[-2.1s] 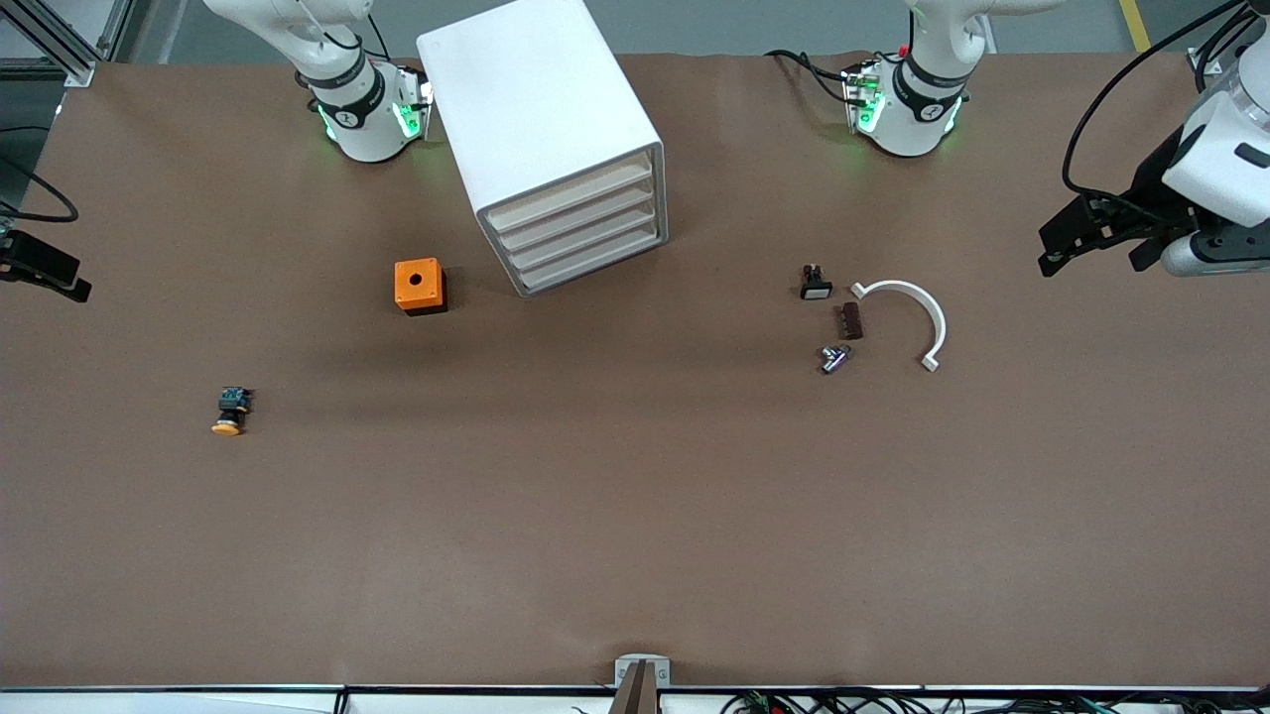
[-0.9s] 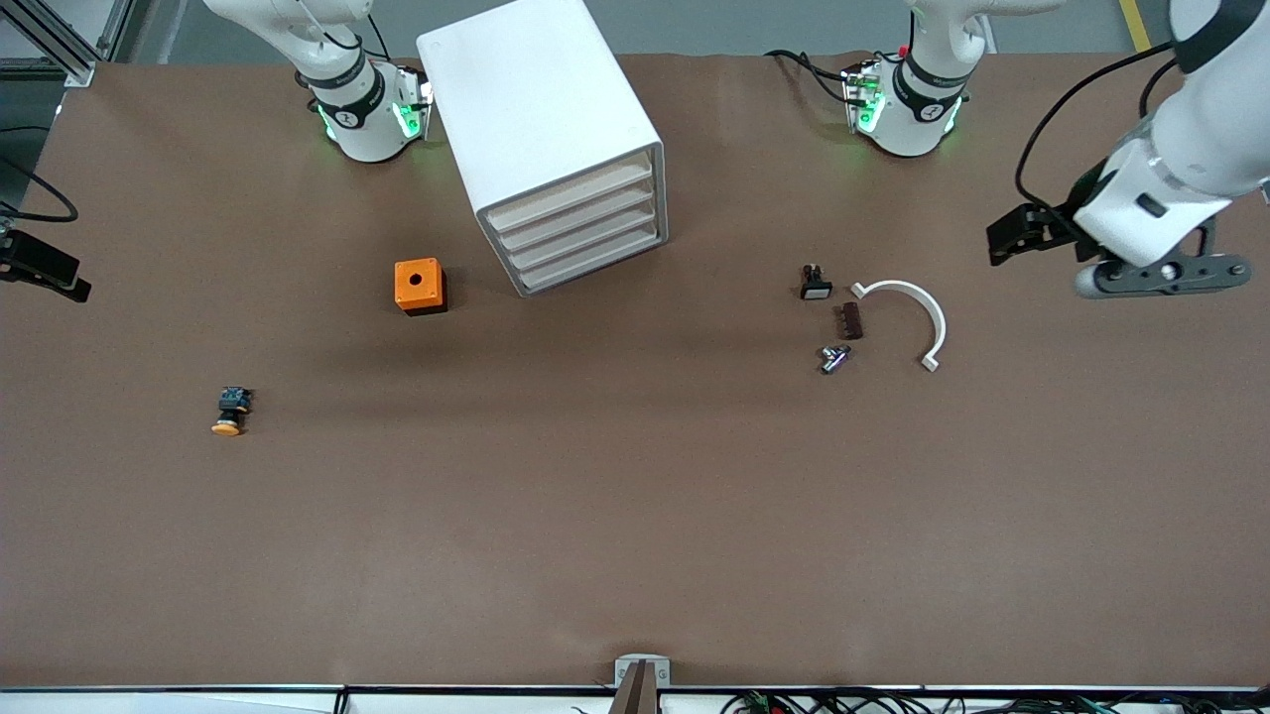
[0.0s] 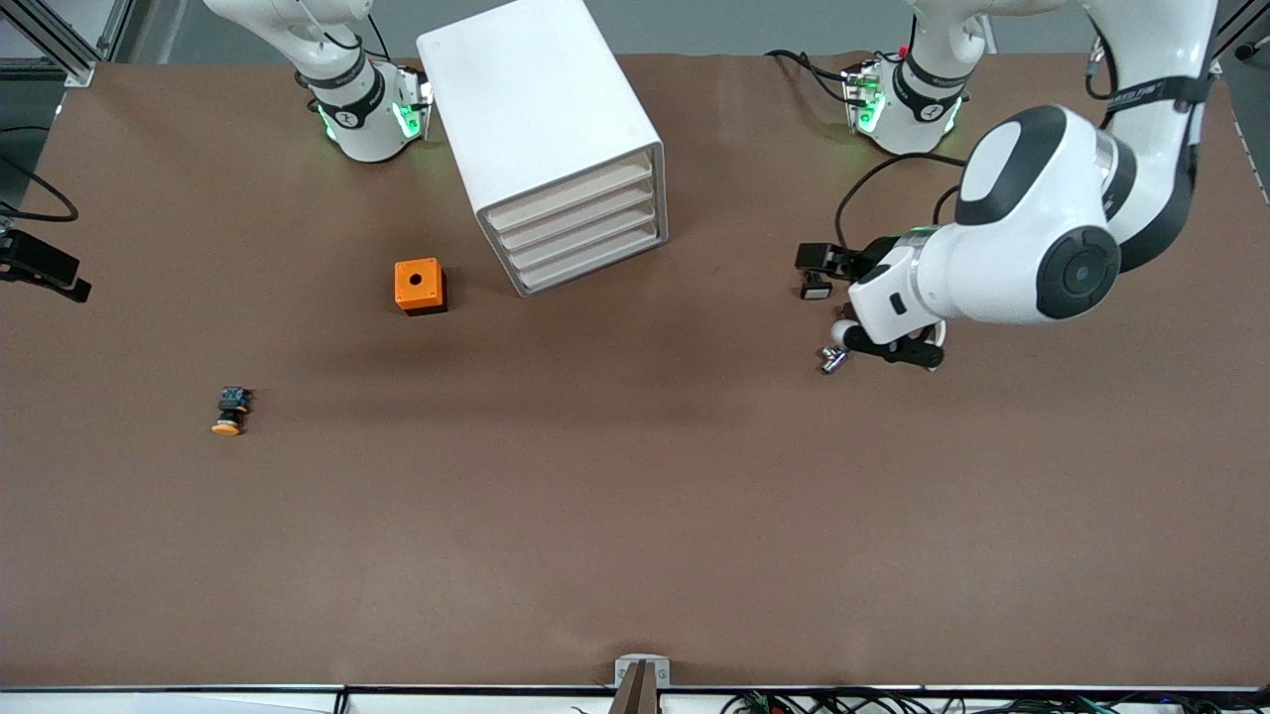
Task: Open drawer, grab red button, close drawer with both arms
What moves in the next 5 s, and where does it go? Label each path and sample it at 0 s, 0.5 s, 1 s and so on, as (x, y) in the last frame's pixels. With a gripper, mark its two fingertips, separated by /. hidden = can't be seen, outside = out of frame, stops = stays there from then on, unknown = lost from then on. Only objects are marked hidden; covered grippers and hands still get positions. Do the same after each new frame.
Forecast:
white drawer: (550, 149) (550, 149) (550, 149) (550, 149) (550, 149) (550, 149) (550, 149) (551, 152) (558, 170) (565, 189) (574, 209)
robot's left gripper: (801, 262)/(860, 277) (736, 275)/(775, 298) (679, 273)/(706, 301) (641, 247)/(655, 277) (605, 218)/(614, 250) (592, 212)/(599, 244) (582, 211)/(588, 236) (563, 202)/(568, 220) (565, 212)/(566, 216) (570, 229)/(572, 232) (588, 272)/(589, 274)
robot's right gripper: outside/(85, 295) outside/(86, 295) (22, 298)/(107, 300) (50, 321)/(135, 319) (63, 328)/(147, 325) (100, 326)/(182, 328) (152, 313)/(230, 322) (189, 300)/(265, 316) (225, 290)/(298, 312) (314, 260)/(381, 292) (411, 234)/(469, 274)

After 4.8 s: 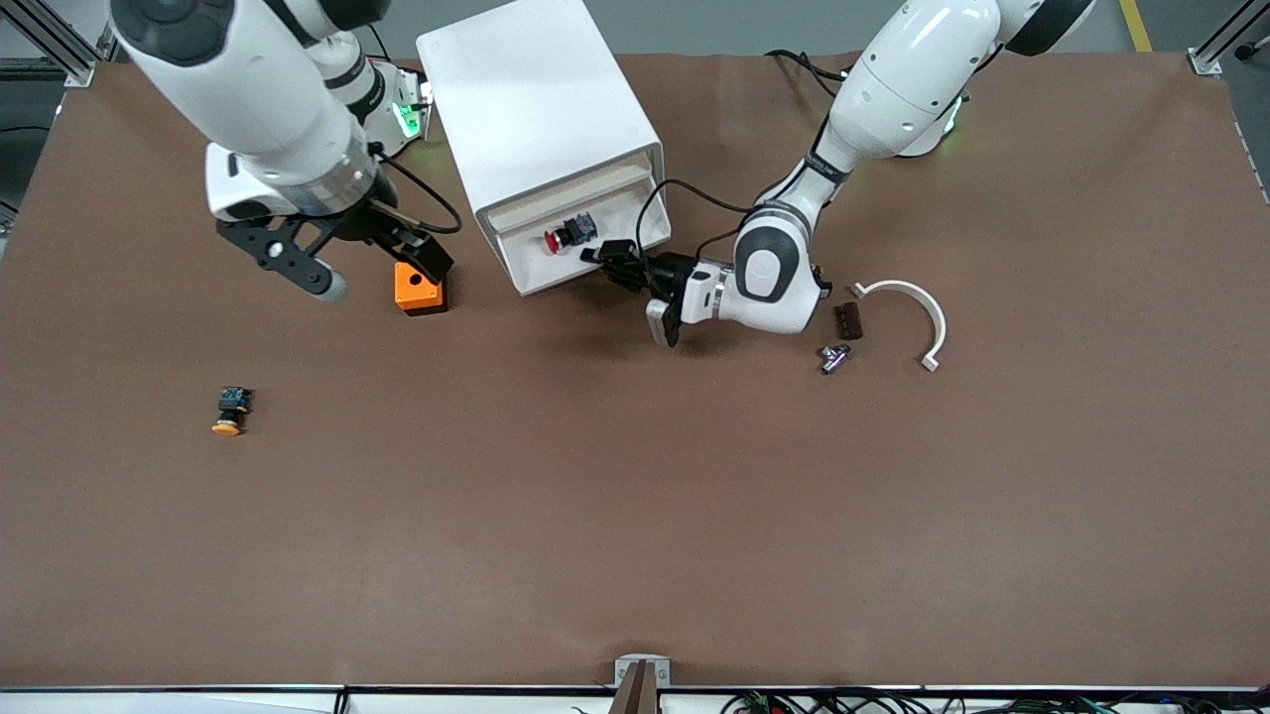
white drawer: (569, 200) (582, 226) (594, 251) stops
red push button: (569, 234) (583, 260) (596, 286) (599, 294) (599, 294) (599, 294) (597, 296) (542, 296) (487, 297) (411, 330) (325, 380)
robot's left gripper: (580, 255)/(581, 258) (608, 302)/(609, 305) (609, 315)/(614, 323) (632, 334)/(654, 348) (675, 368)/(707, 379) (709, 388)/(748, 400) (753, 399)/(803, 414) (791, 414)/(848, 436) (797, 431)/(859, 430) (729, 407)/(786, 391) (673, 392)/(726, 372)
robot's right gripper: (377, 239)/(438, 275) (480, 232)/(530, 275) (529, 236)/(571, 282) (553, 253)/(590, 299) (568, 262)/(598, 310) (585, 258)/(615, 304) (593, 270)/(614, 302) (600, 279)/(613, 299) (531, 268)/(548, 291) (361, 290)/(387, 305) (260, 366)/(286, 371)

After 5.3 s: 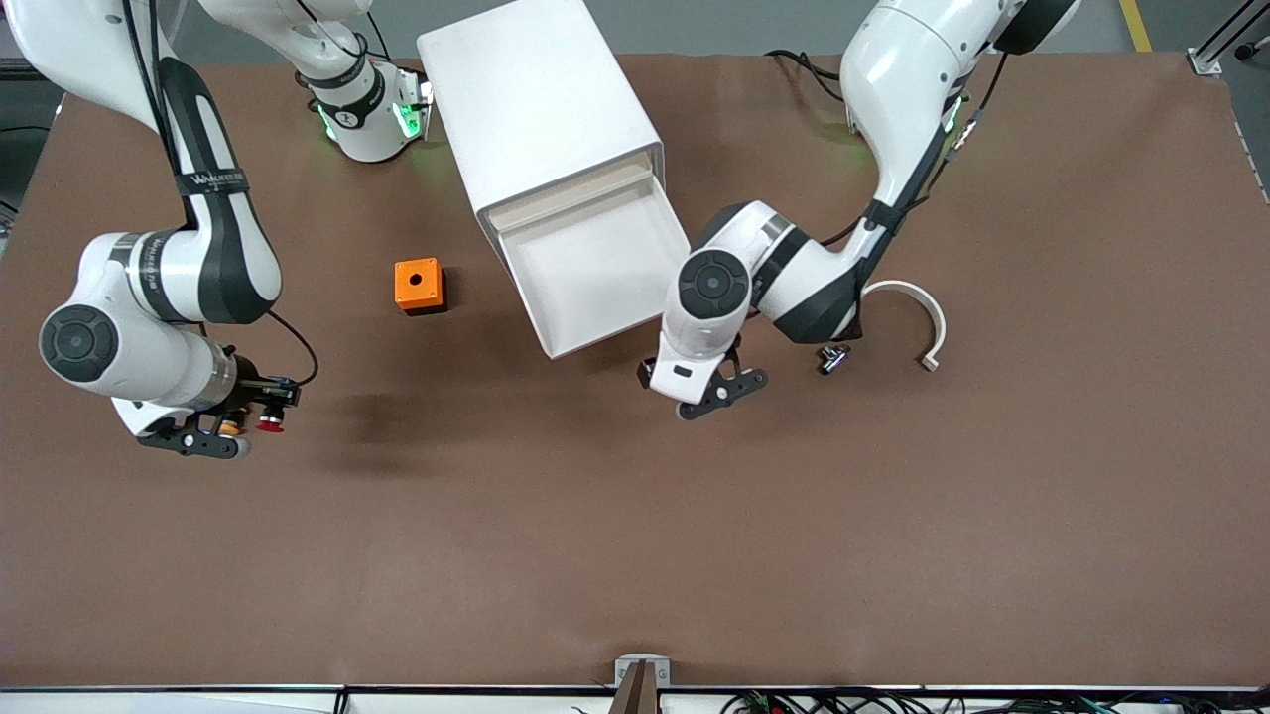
white drawer: (597, 258) (596, 254) (585, 230) (568, 191) (552, 154) stops
robot's left gripper: (658, 378)/(708, 355) (627, 352)/(676, 329) (594, 325)/(642, 301) (563, 288)/(611, 265) (544, 276)/(590, 253) (535, 266)/(581, 244) (577, 327)/(627, 307) (700, 400)/(756, 387) (848, 423)/(913, 420) (964, 370)/(1037, 370) (1006, 283)/(1086, 282)
robot's right gripper: (267, 395)/(292, 399) (250, 414)/(274, 416) (271, 411)/(294, 413) (274, 417)/(296, 419) (272, 418)/(295, 420) (262, 418)/(299, 421) (234, 417)/(287, 422) (208, 386)/(269, 389) (159, 341)/(226, 345) (95, 301)/(168, 307) (53, 298)/(130, 306)

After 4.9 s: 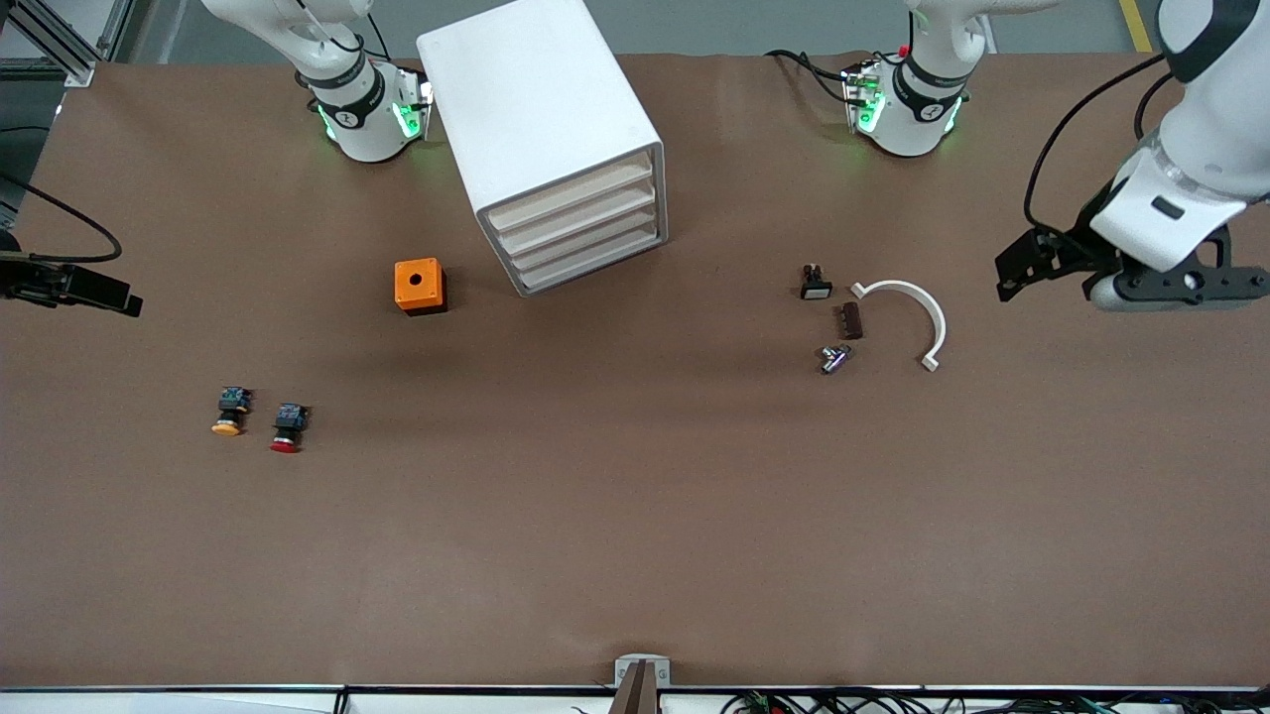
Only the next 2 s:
robot's left gripper: (1002, 295)/(1081, 294) (1029, 270)/(1111, 267) (1084, 252)/(1167, 249) (1071, 256)/(1154, 254) (1053, 281)/(1138, 280)
robot's right gripper: (61, 299)/(137, 308) (33, 291)/(111, 300) (33, 288)/(112, 296) (30, 290)/(110, 298) (20, 289)/(101, 298)

